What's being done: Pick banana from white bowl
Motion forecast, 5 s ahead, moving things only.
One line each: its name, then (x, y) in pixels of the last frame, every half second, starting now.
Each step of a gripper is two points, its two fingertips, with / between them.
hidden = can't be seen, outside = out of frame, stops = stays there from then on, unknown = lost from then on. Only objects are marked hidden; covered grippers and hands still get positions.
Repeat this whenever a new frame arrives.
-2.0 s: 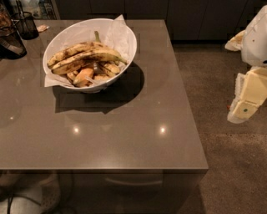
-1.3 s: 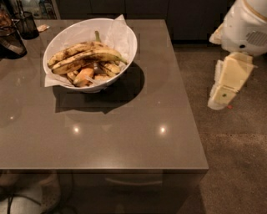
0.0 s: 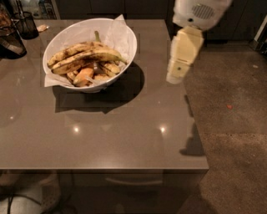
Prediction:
robot gripper: (173, 81)/(177, 24) (154, 76)/(158, 21) (141, 71)/(146, 18) (128, 59)/(134, 12) (117, 53)/(123, 10) (111, 54)/(117, 15) (106, 57)/(113, 21) (107, 59)/(113, 27) (108, 61)/(114, 31) (108, 63)/(113, 33) (108, 65)/(113, 36)

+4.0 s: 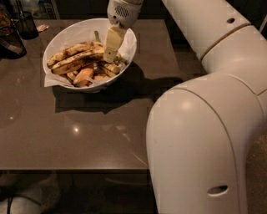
robot gripper: (108, 61)/(114, 31) (108, 63)/(113, 33) (108, 65)/(113, 36) (108, 67)/(112, 40) (109, 67)/(112, 48) (109, 66)/(112, 55) stops

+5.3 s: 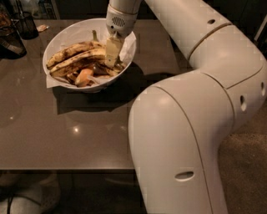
brown-spotted banana: (86, 60) (86, 60) (86, 60) (86, 60) (86, 60) (86, 60) (87, 60) (85, 56) (83, 55) (82, 50) (82, 46)
robot gripper: (109, 66)/(112, 56) (109, 66)/(111, 53) (105, 67)/(110, 47) (103, 67)/(109, 45) (105, 65)/(108, 51) (105, 64)/(108, 52) (106, 63)/(108, 53) (104, 56)/(107, 47) (103, 54)/(106, 45) (100, 47)/(103, 38) (99, 44)/(103, 35)

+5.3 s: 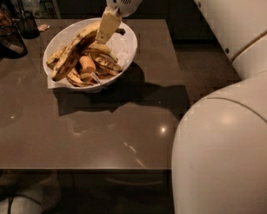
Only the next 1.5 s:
brown-spotted banana: (83, 44) (82, 46) (84, 51) (87, 58)
robot gripper: (100, 43)/(103, 33) (101, 44)/(104, 35) (103, 49)/(106, 39) (107, 57)/(110, 47)

